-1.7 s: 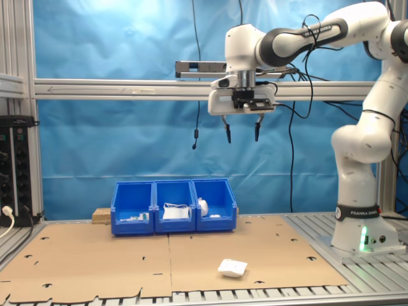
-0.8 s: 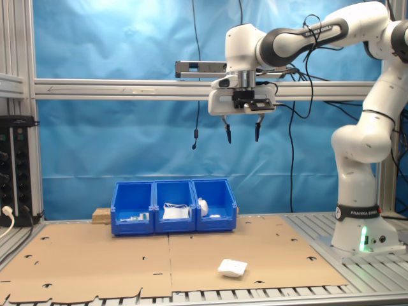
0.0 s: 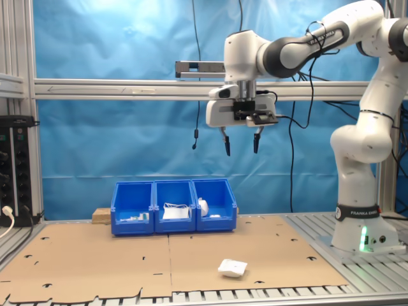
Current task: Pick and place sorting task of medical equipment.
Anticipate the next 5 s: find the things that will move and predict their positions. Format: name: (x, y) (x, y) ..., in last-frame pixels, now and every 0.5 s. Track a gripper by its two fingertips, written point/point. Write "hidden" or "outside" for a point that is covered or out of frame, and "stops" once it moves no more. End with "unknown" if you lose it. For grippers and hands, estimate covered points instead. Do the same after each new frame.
gripper: (229, 155)/(255, 153) (224, 177)/(250, 174) (229, 197)/(255, 195) (226, 212)/(253, 210) (226, 234)/(252, 232) (229, 249)/(256, 246) (226, 255)/(254, 253) (223, 255)/(252, 254) (224, 259)/(251, 260) (223, 259)/(250, 261) (219, 259)/(246, 262)

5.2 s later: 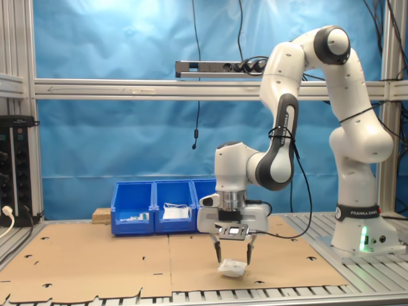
white bandage packet: (233, 268) (233, 268) (233, 268) (233, 268) (233, 268) (234, 266) (234, 265) (225, 251) (212, 214) (212, 193) (215, 178)
gripper: (221, 261)/(248, 264) (222, 265)/(249, 268) (223, 267)/(250, 270) (223, 269)/(250, 271) (223, 269)/(250, 271) (223, 269)/(250, 271) (233, 270)/(240, 271) (227, 260)/(231, 261) (211, 225)/(214, 226) (205, 185)/(209, 186) (209, 171)/(212, 172)

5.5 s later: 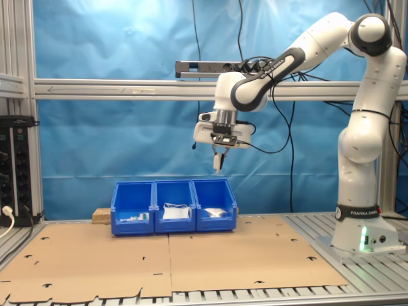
white bandage packet: (218, 162) (220, 164) (219, 164) (218, 164) (219, 164) (219, 164) (220, 177) (219, 198) (219, 211) stops
gripper: (217, 169)/(220, 169) (220, 170)/(223, 170) (216, 169)/(220, 169) (217, 170)/(220, 170) (218, 170)/(221, 170) (219, 169)/(222, 170) (219, 169)/(222, 169) (213, 168)/(227, 170) (210, 168)/(230, 170) (202, 165)/(223, 167) (196, 157)/(219, 159)

